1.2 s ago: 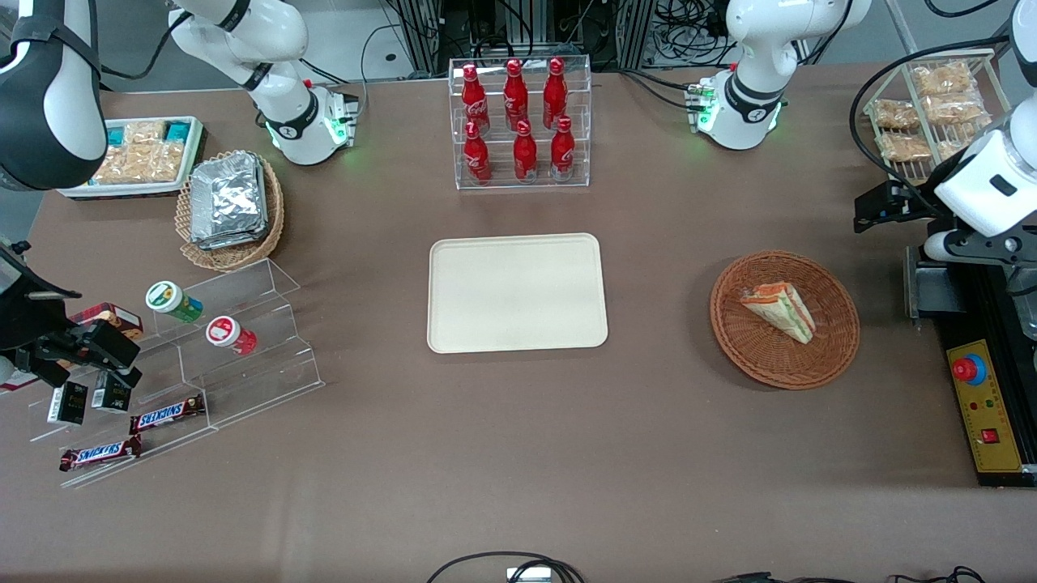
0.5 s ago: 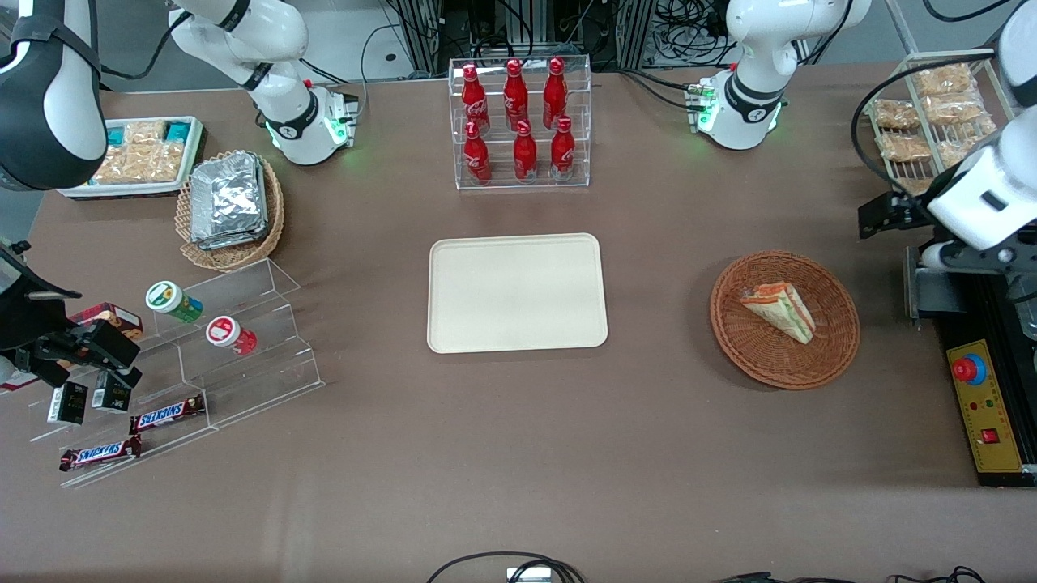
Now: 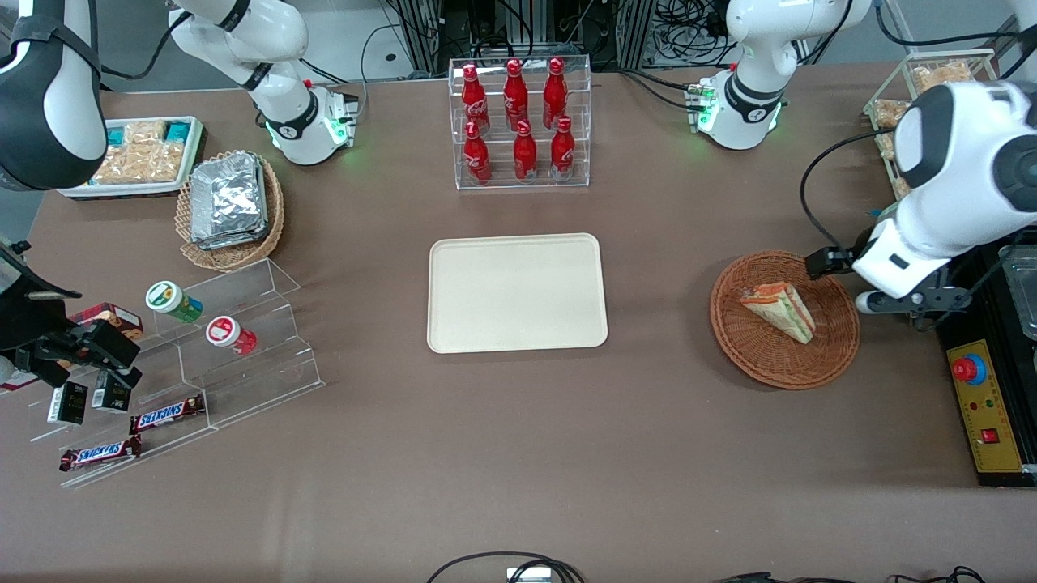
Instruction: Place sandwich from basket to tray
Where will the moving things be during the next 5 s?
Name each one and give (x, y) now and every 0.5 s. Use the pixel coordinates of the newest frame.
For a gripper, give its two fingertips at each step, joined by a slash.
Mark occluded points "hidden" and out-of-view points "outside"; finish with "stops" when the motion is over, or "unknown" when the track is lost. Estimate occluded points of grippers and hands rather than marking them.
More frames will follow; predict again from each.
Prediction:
wrapped triangular sandwich: (779, 309) (779, 309) (779, 309) (779, 309) (780, 310) (780, 311) (780, 313) (763, 312) (724, 306) (655, 293) (602, 275)
gripper: (813, 275)/(869, 271) (793, 292)/(840, 278) (784, 308)/(821, 284) (775, 316)/(806, 289) (770, 318)/(798, 290) (767, 318)/(789, 295) (775, 316)/(784, 305) (778, 308)/(785, 302) (712, 297)/(721, 293) (642, 272)/(652, 271) (594, 254)/(603, 255)

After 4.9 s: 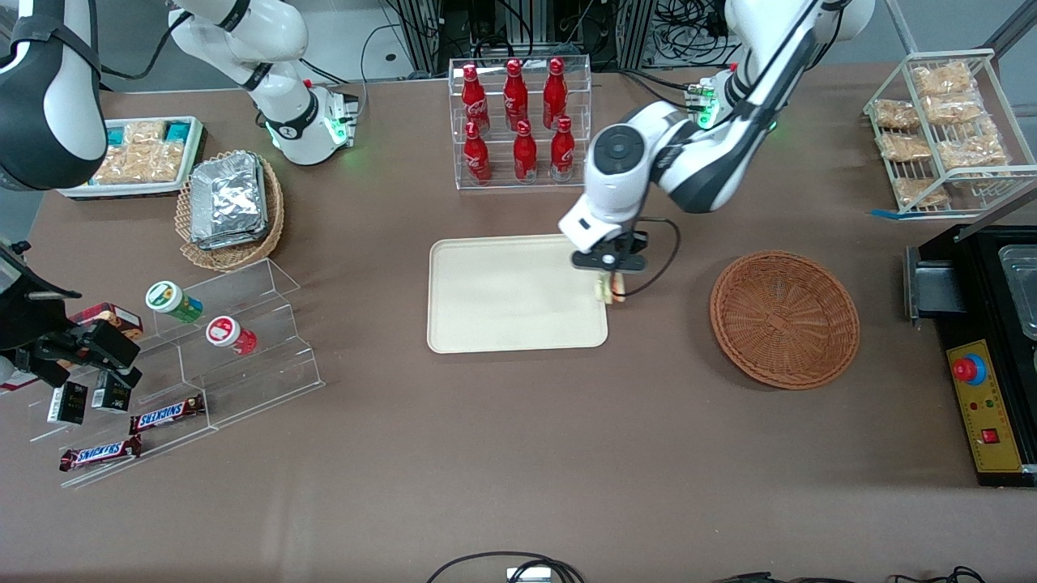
wrapped triangular sandwich: (609, 277) (577, 269) stops
gripper: (601, 256)/(611, 257) (570, 257)/(577, 258) (565, 258)/(573, 259) (554, 256)/(586, 261) (547, 268)/(589, 269) (565, 291)/(610, 285) (635, 316)/(684, 299) (691, 311)/(744, 293) (765, 284)/(825, 271) (843, 243)/(910, 242) (848, 225)/(916, 233)

